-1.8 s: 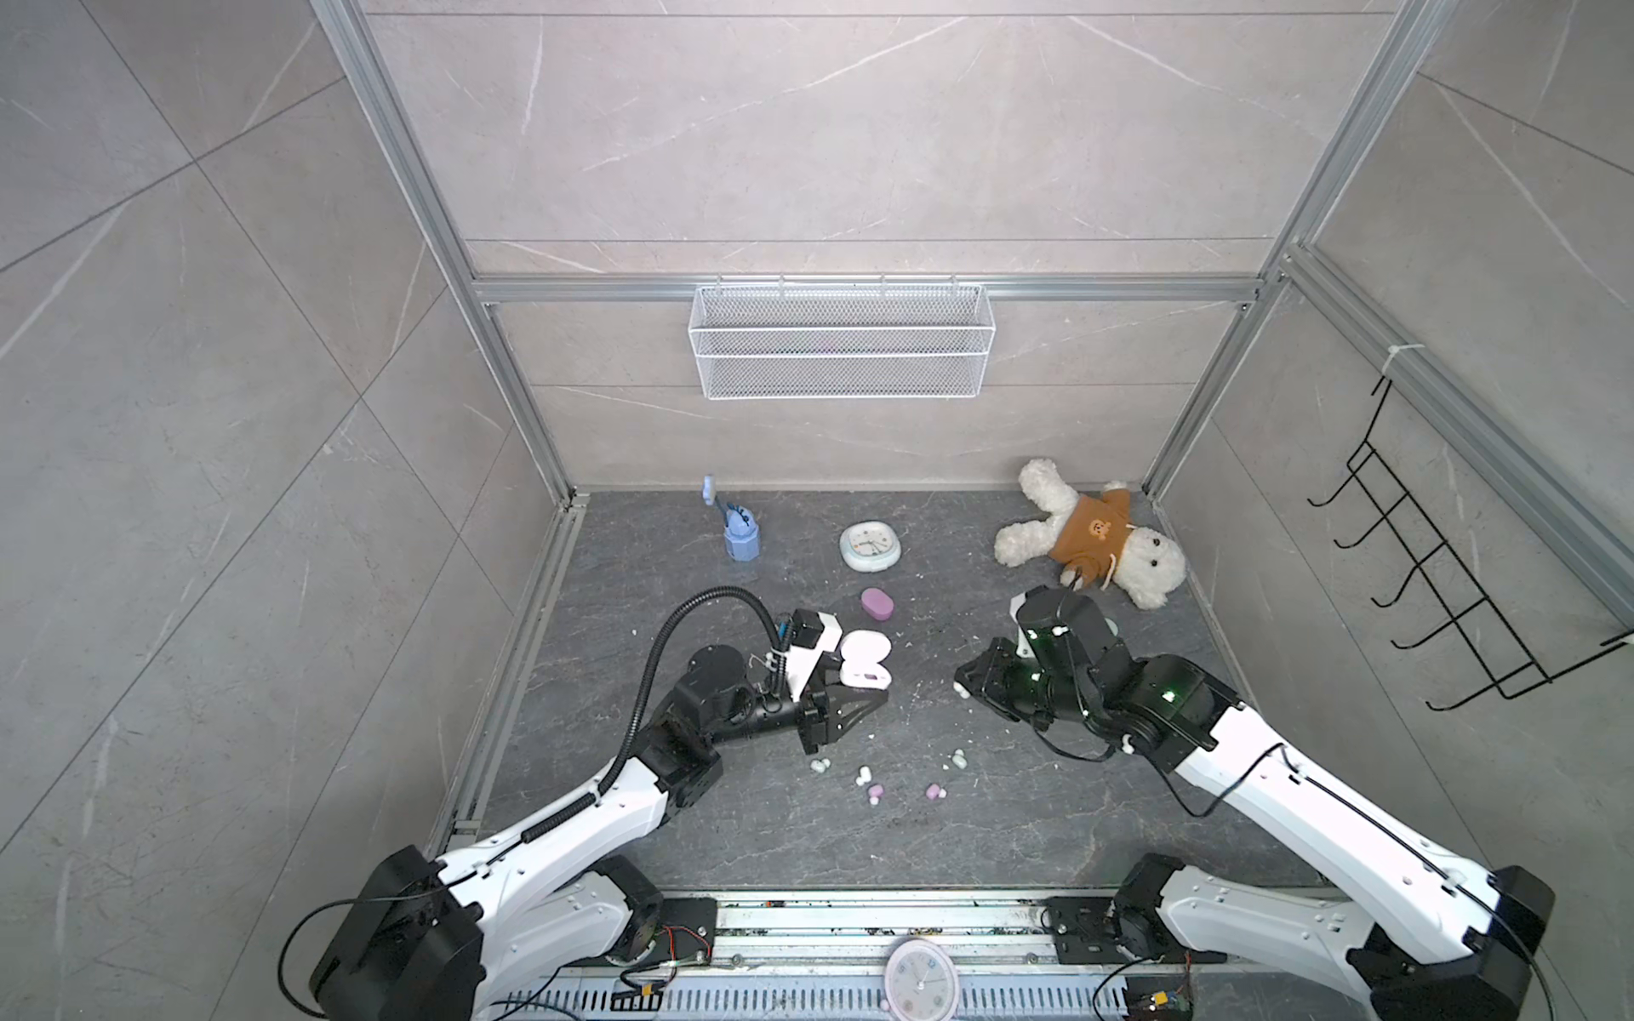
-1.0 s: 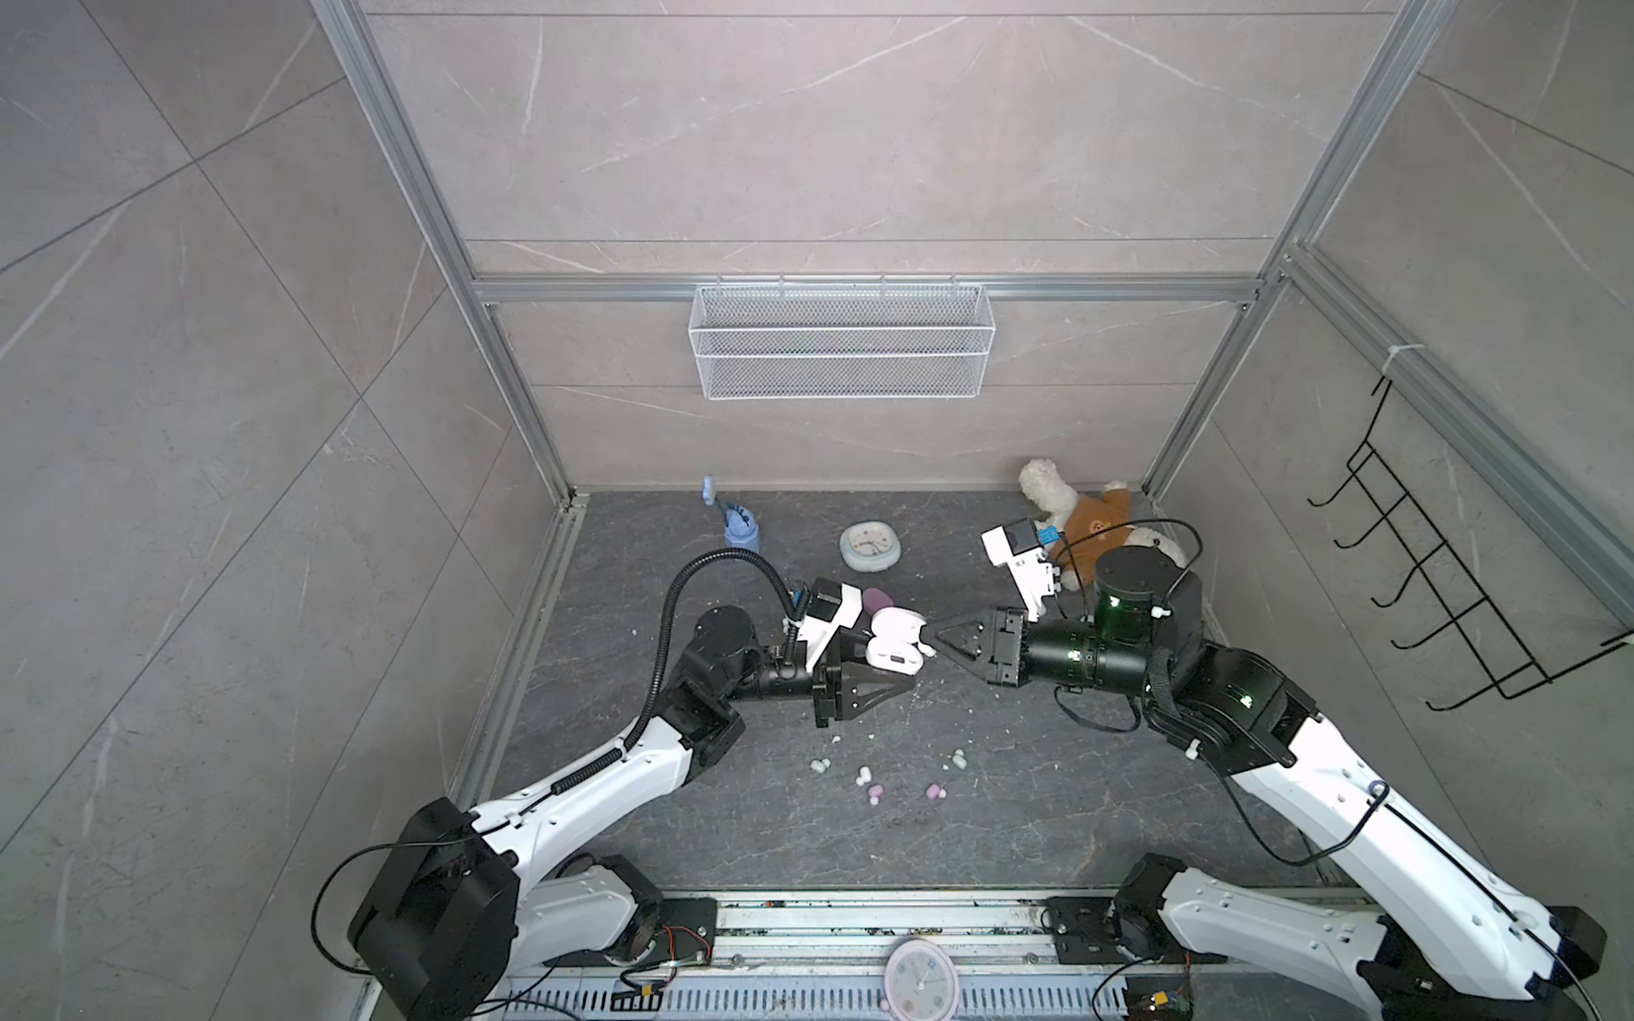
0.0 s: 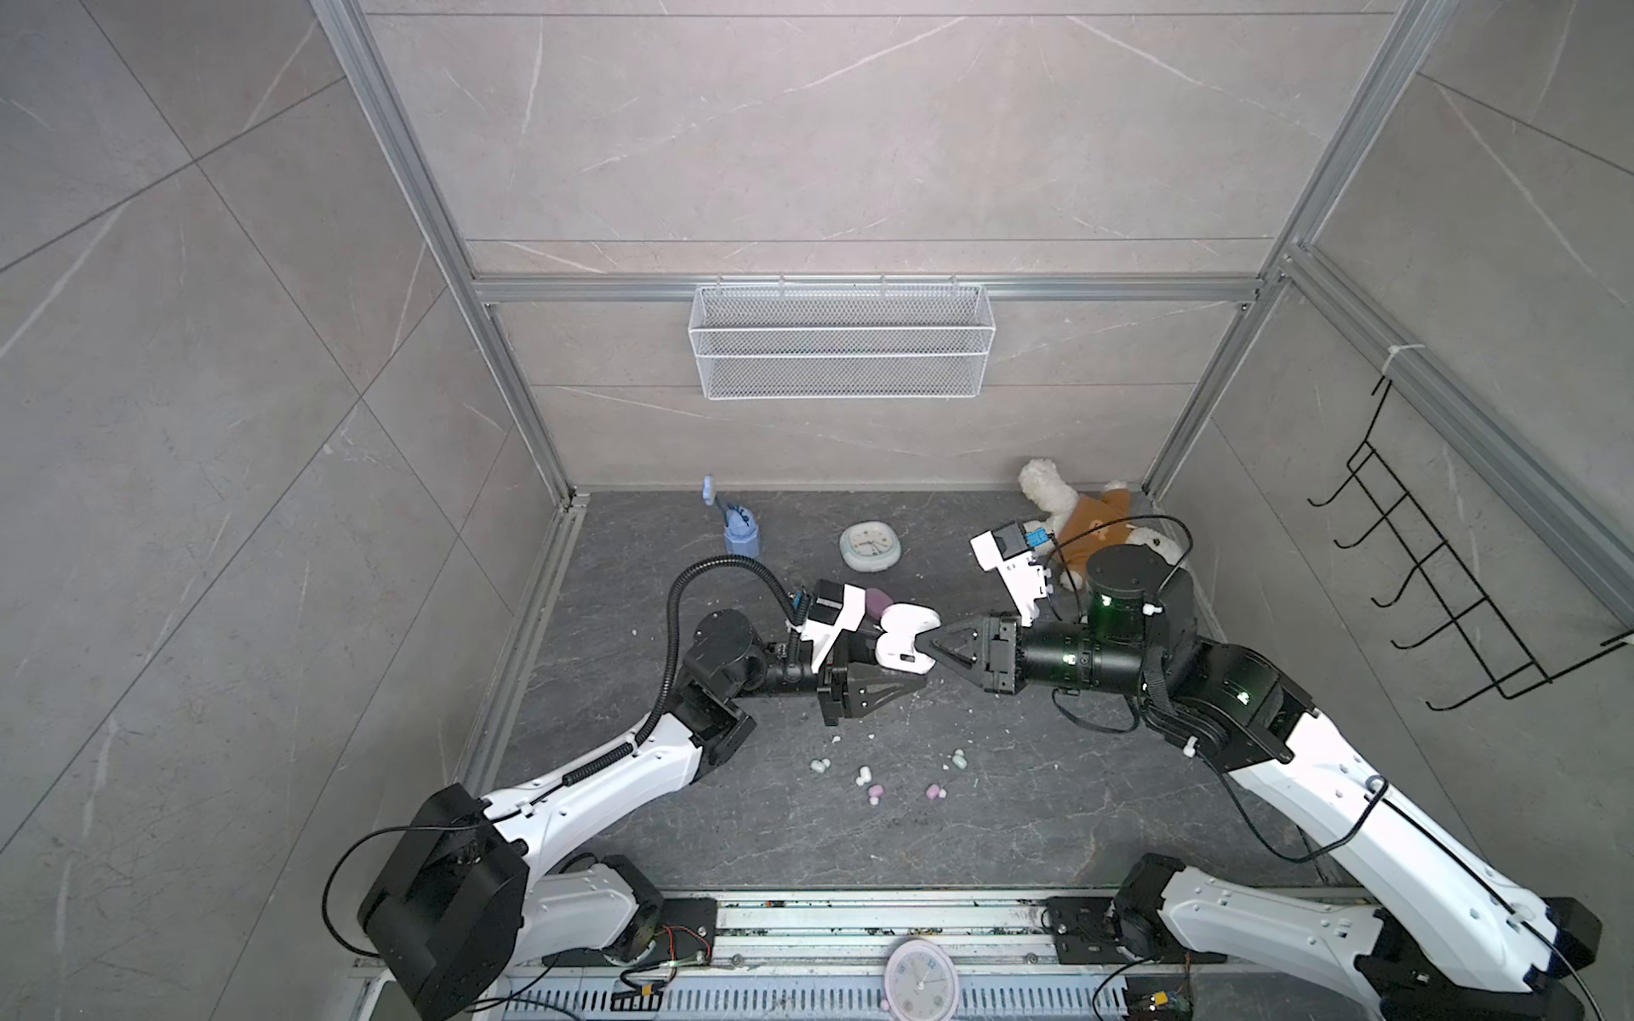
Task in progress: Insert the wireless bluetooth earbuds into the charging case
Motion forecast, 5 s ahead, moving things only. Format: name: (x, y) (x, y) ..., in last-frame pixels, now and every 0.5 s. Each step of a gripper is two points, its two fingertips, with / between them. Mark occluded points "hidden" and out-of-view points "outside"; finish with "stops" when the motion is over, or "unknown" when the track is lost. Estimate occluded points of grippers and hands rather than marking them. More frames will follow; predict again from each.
white charging case: (906, 638) (906, 638) (906, 638) (906, 638) (906, 638) (873, 658) (839, 679) (807, 702) stops
white earbud: (919, 648) (914, 651) (909, 653) (904, 656) (904, 659) (876, 678) (848, 697) (817, 720) stops
left gripper: (917, 653)/(927, 679) (917, 653)/(927, 679) (917, 653)/(927, 679) (919, 653)/(929, 679) (919, 653)/(929, 679) (888, 674)/(897, 699) (856, 694)/(864, 719) (825, 717)/(835, 740) stops
right gripper: (914, 636)/(922, 646) (909, 637)/(917, 648) (904, 638)/(911, 651) (896, 641)/(904, 653) (894, 638)/(904, 653) (900, 681)/(911, 696) (907, 724)/(917, 739) (858, 748)/(873, 761) (845, 758)/(873, 771) stops

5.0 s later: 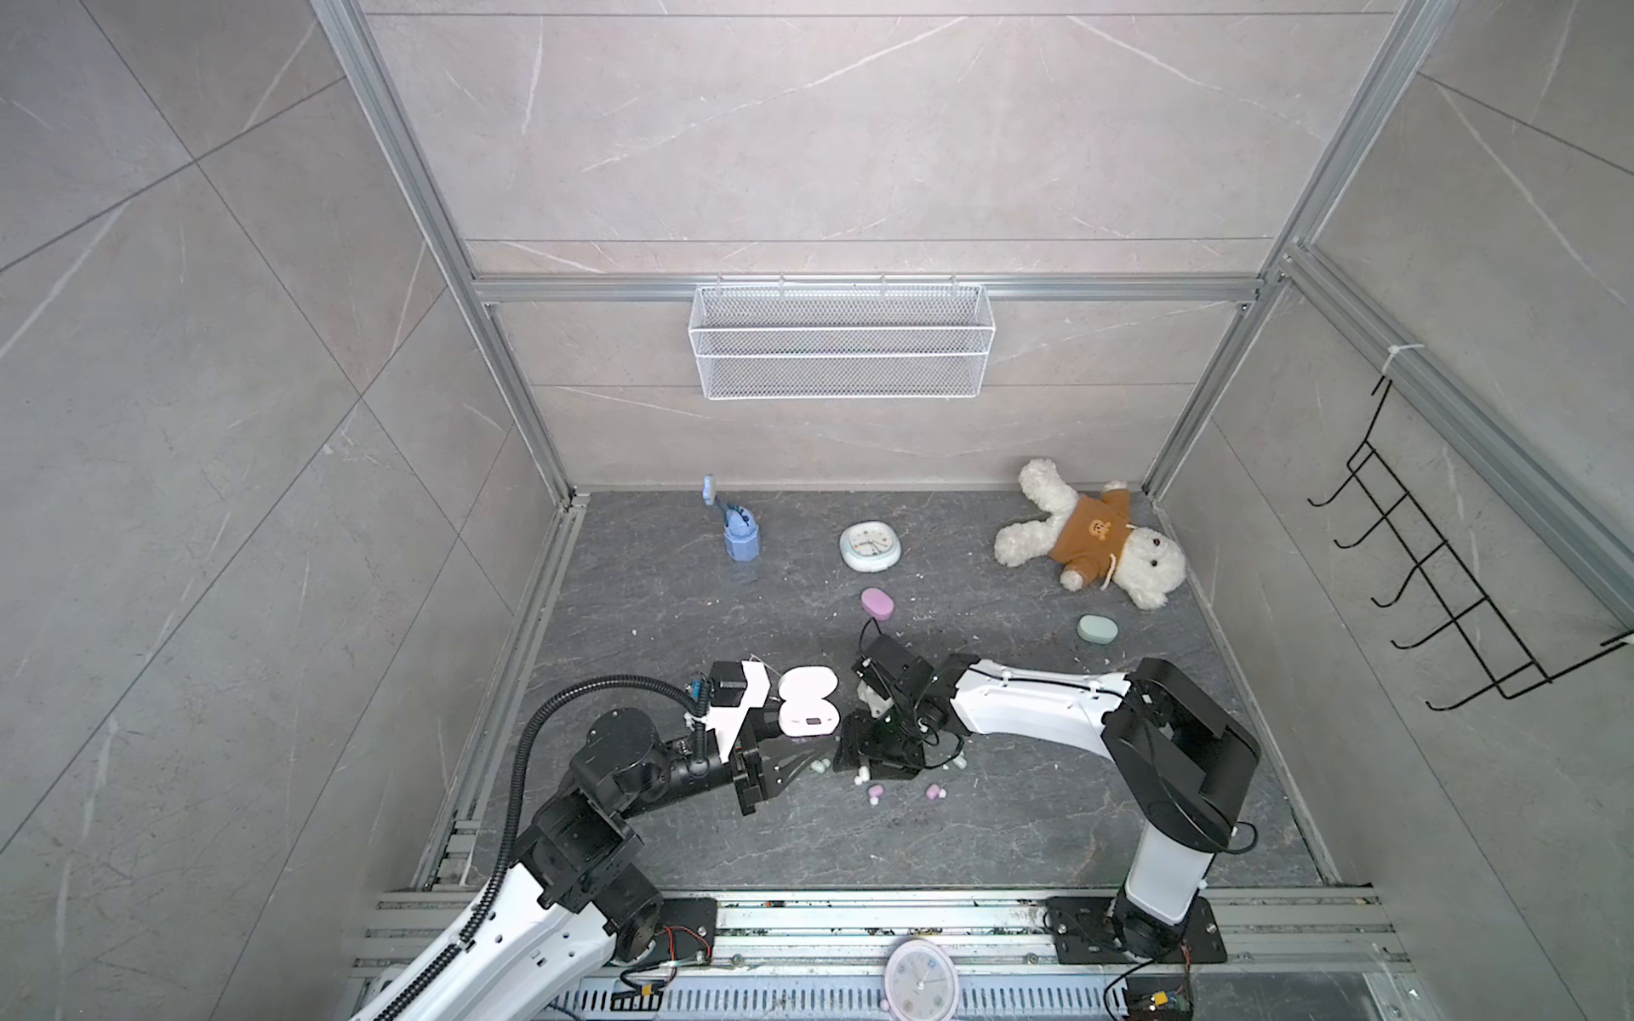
white charging case: (809, 702) (809, 702) (803, 706) (780, 721) (759, 740) (756, 743) (756, 743) (758, 740) (763, 735) (802, 697) (845, 656)
white earbud: (820, 720) (819, 720) (813, 723) (793, 739) (771, 756) (768, 758) (768, 758) (771, 757) (776, 753) (814, 712) (858, 671)
white earbud: (860, 773) (848, 771) (845, 771) (842, 771) (842, 771) (842, 771) (841, 771) (843, 772) (850, 773) (876, 723) (916, 658)
left gripper: (825, 717)/(835, 740) (824, 717)/(834, 740) (818, 721)/(828, 744) (798, 736)/(808, 759) (776, 753)/(789, 776) (774, 756)/(786, 779) (774, 756)/(786, 779) (776, 754)/(789, 777) (781, 751)/(794, 774) (819, 712)/(830, 735) (863, 669)/(873, 692)
right gripper: (835, 763)/(871, 773) (838, 755)/(860, 768) (842, 752)/(857, 765) (832, 738)/(850, 754) (826, 747)/(850, 764) (820, 750)/(850, 770) (821, 754)/(850, 772) (827, 758)/(853, 774) (837, 763)/(858, 776) (866, 711)/(882, 724) (911, 645)/(921, 658)

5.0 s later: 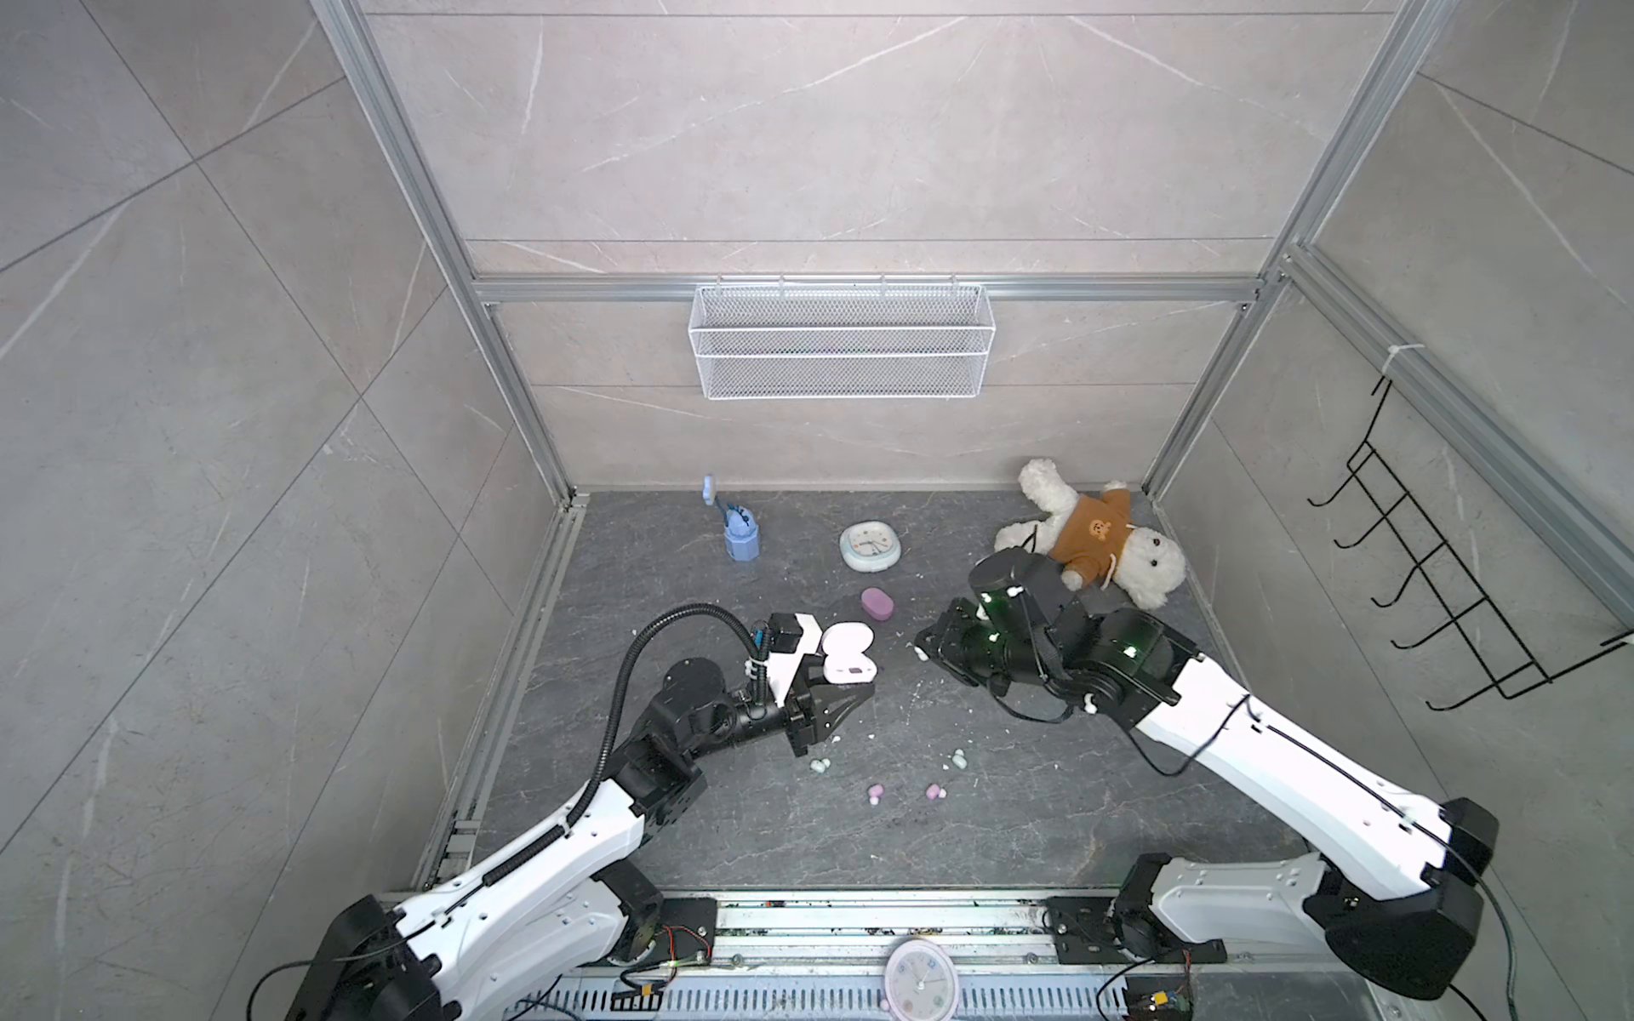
white charging case: (848, 653) (873, 619) (883, 605) (883, 605) (883, 605) (883, 605) (883, 607) (883, 607) (881, 609) (881, 618) (883, 630)
white earbud: (860, 669) (884, 637) (896, 621) (894, 623) hidden hidden hidden hidden (894, 623) hidden hidden
white earbud: (919, 653) (926, 616) (889, 598) (868, 603) (866, 609) (866, 613) (868, 615) (868, 617) (868, 623) hidden hidden
left gripper: (866, 666)/(876, 689) (888, 634)/(898, 658) (896, 618)/(907, 643) (896, 618)/(909, 644) (896, 618)/(907, 645) (896, 618)/(907, 646) (896, 620)/(908, 646) stops
right gripper: (914, 641)/(924, 653) (919, 601)/(929, 614) (884, 588)/(891, 600) (865, 593)/(870, 604) (861, 598)/(868, 611) (861, 602)/(868, 613) (862, 600)/(870, 613) (871, 590)/(877, 602) (893, 559)/(901, 569) (873, 577)/(883, 587) (868, 599)/(892, 613)

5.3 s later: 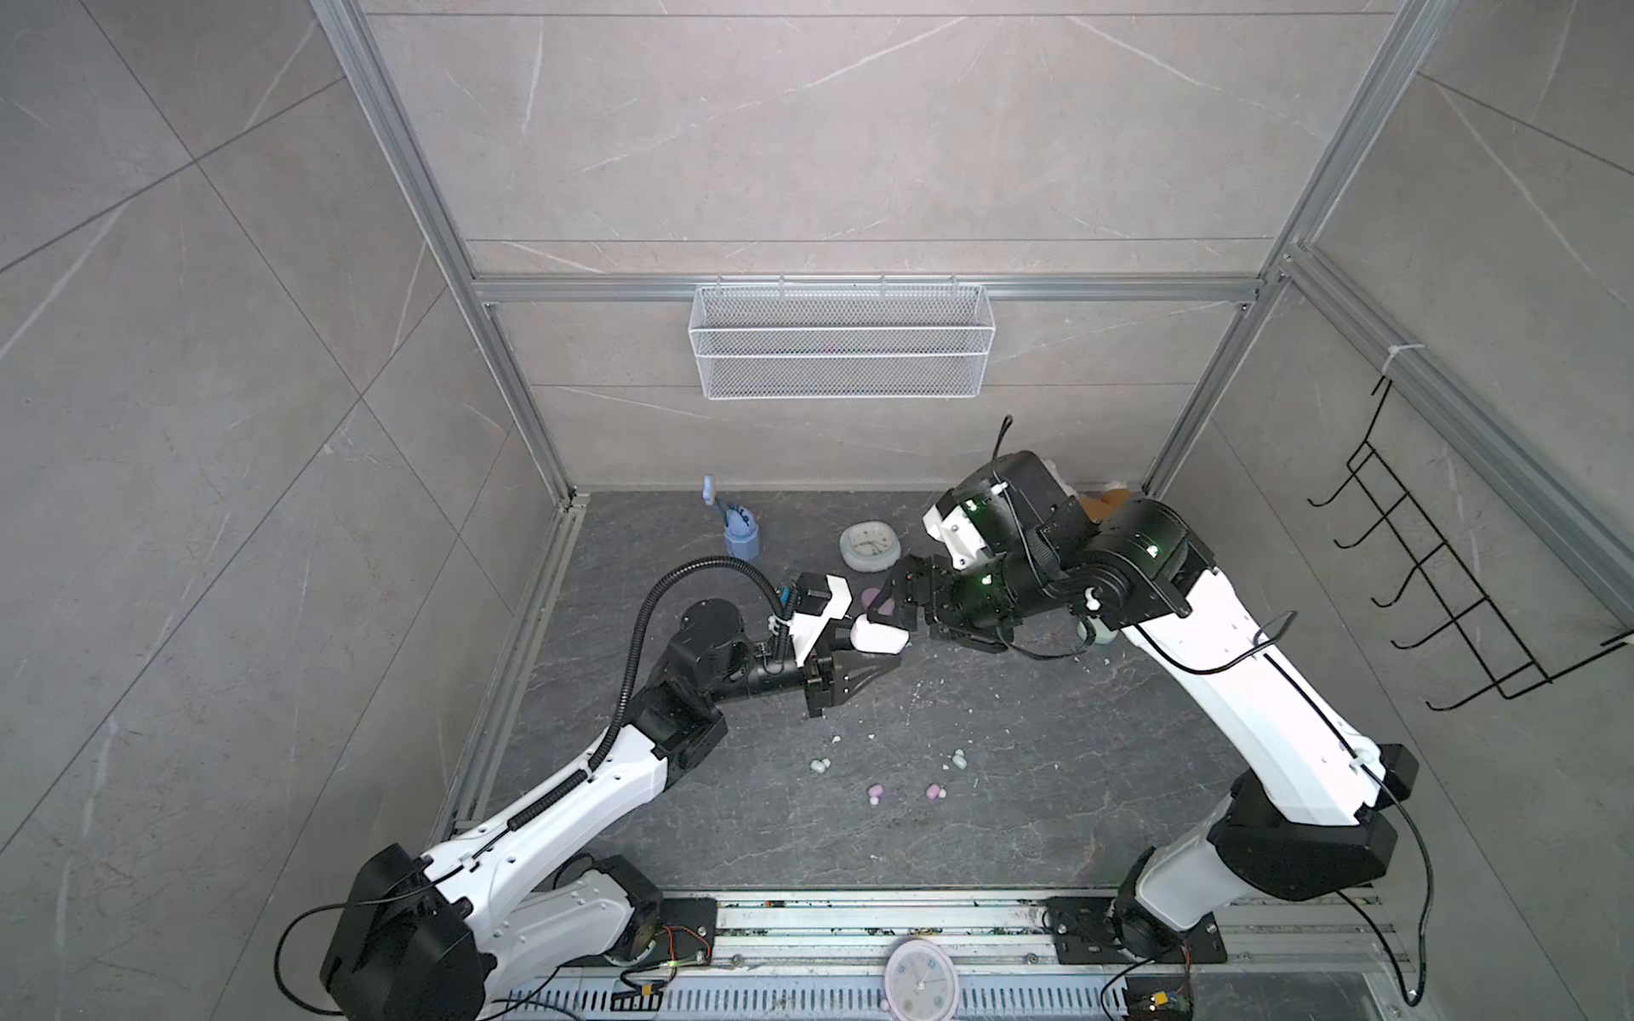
white charging case: (881, 633) (881, 646) (881, 648) (881, 648) (965, 648) (1069, 710) (1108, 746) stops
left gripper: (894, 636)/(901, 661) (891, 648)/(899, 674) (891, 648)/(899, 674) (891, 646)/(899, 674) (855, 628)/(899, 684) (843, 628)/(890, 679) stops
right gripper: (863, 613)/(909, 630) (855, 630)/(906, 646) (860, 630)/(896, 646) (860, 630)/(896, 648) (940, 638)/(985, 653) (1044, 691)/(1091, 725) (1076, 715)/(1138, 768) (1074, 667)/(1137, 710) (1071, 608)/(1128, 633) stops

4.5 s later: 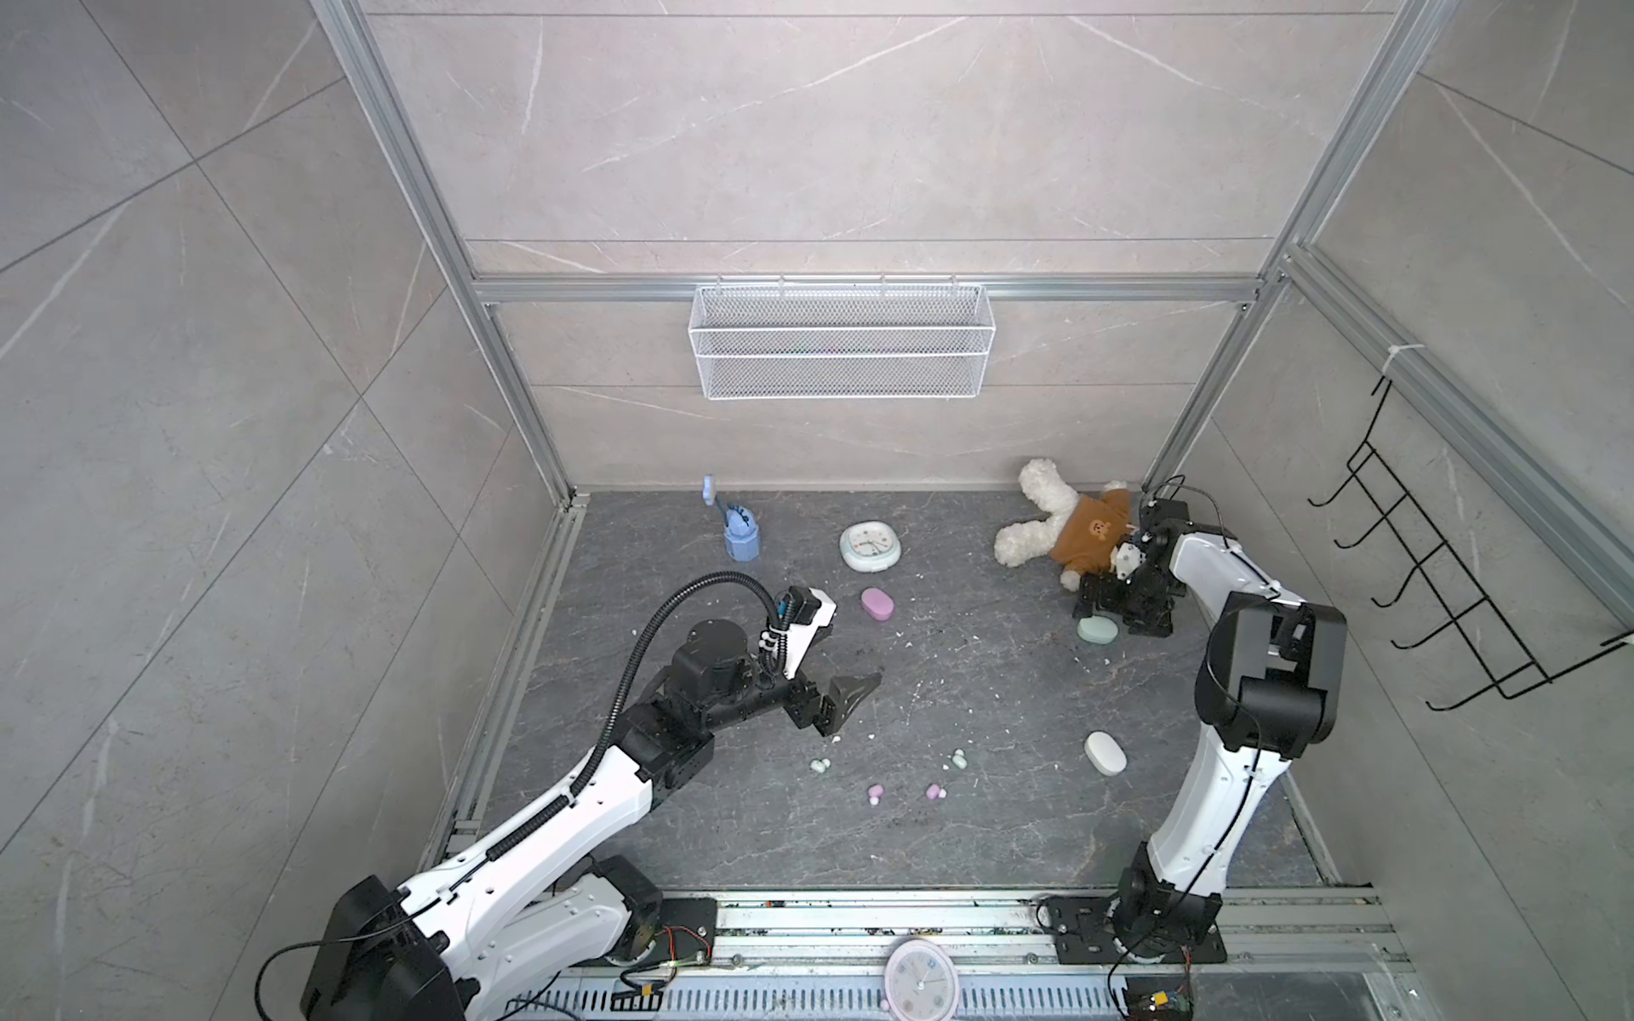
mint green charging case: (1098, 628) (1098, 628) (1096, 630) (1089, 634) (1031, 645) (938, 665) (893, 685) (880, 693) stops
left gripper: (830, 628)/(881, 676) (830, 628)/(881, 676) (830, 628)/(881, 676) (833, 633)/(883, 682) (847, 649)/(887, 703) (869, 676)/(890, 734) (881, 679)/(893, 730) (883, 681)/(894, 721) stops
right gripper: (1075, 613)/(1126, 630) (1073, 620)/(1122, 634) (1076, 625)/(1117, 636) (1069, 629)/(1109, 641) (1013, 640)/(1049, 650) (920, 660)/(947, 672) (875, 680)/(898, 695) (864, 688)/(885, 701) stops

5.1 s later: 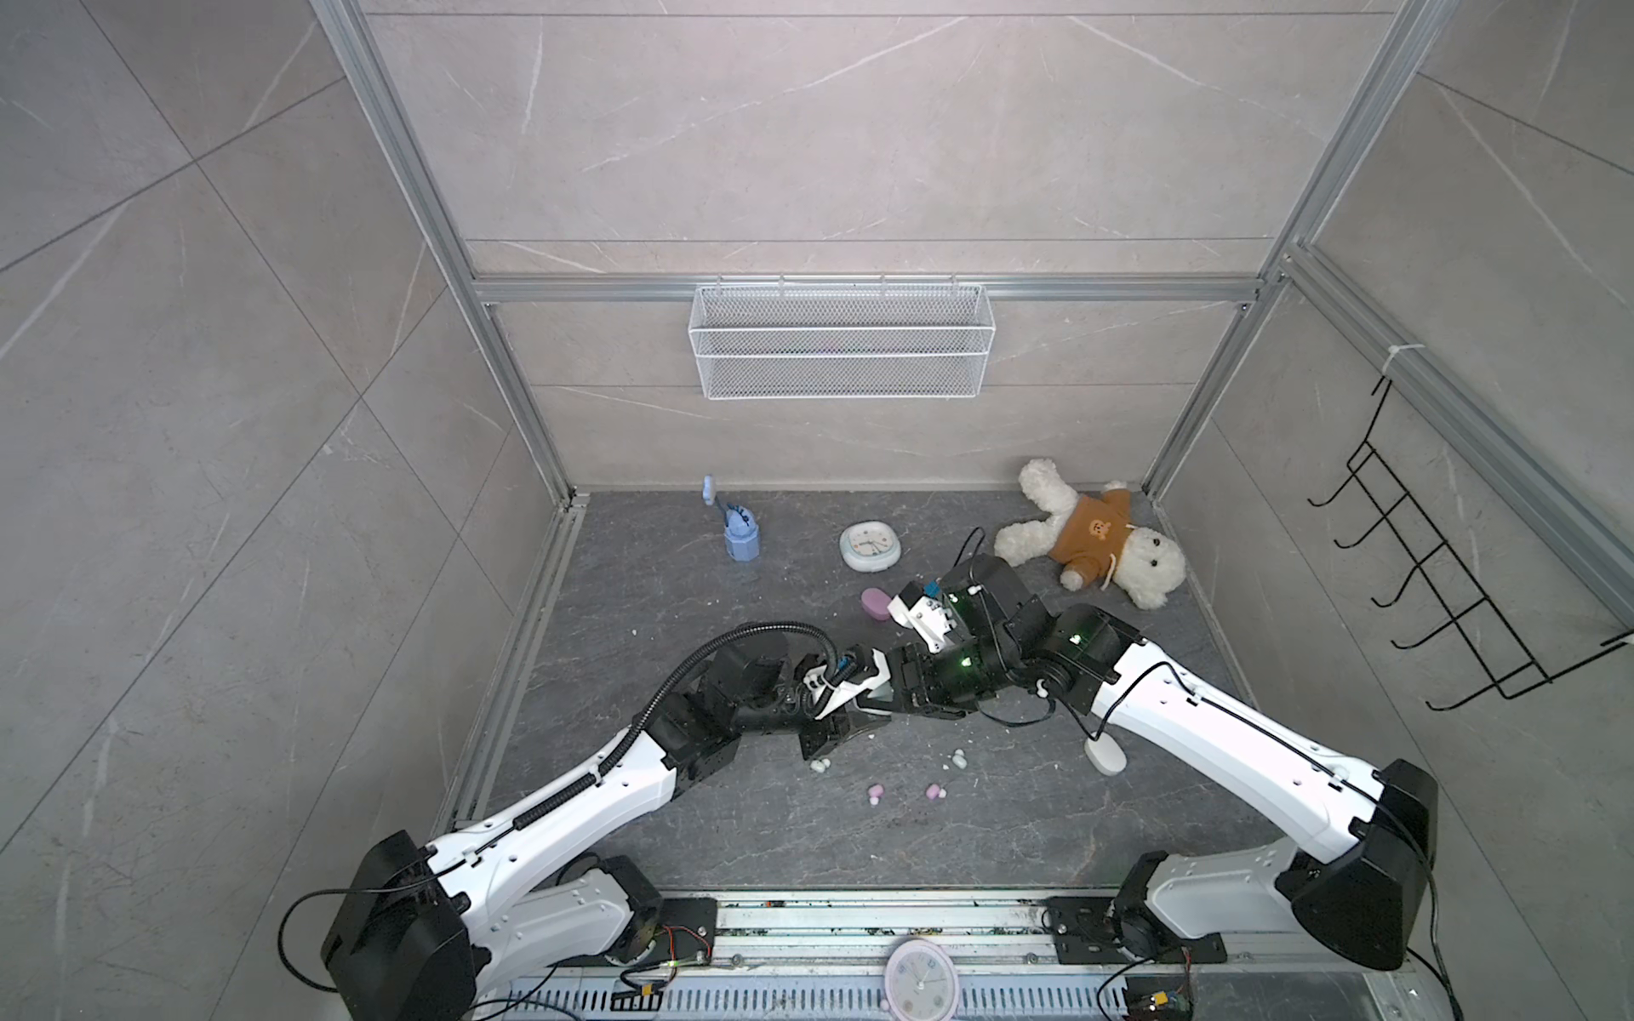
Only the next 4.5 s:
left gripper: (883, 687)/(891, 715) (886, 687)/(893, 717) (886, 687)/(896, 717) (903, 699)/(910, 727) (909, 709)/(916, 739) (909, 710)/(917, 740) (909, 711)/(917, 738) (907, 712)/(914, 738) (887, 719)/(895, 745) (869, 725)/(877, 750)
right gripper: (860, 689)/(881, 704) (865, 682)/(881, 707) (894, 684)/(905, 709) (913, 725)/(976, 767) (897, 723)/(961, 766) (896, 715)/(956, 762) (908, 692)/(964, 744) (916, 677)/(970, 733) (936, 672)/(982, 723) (932, 738)/(957, 763)

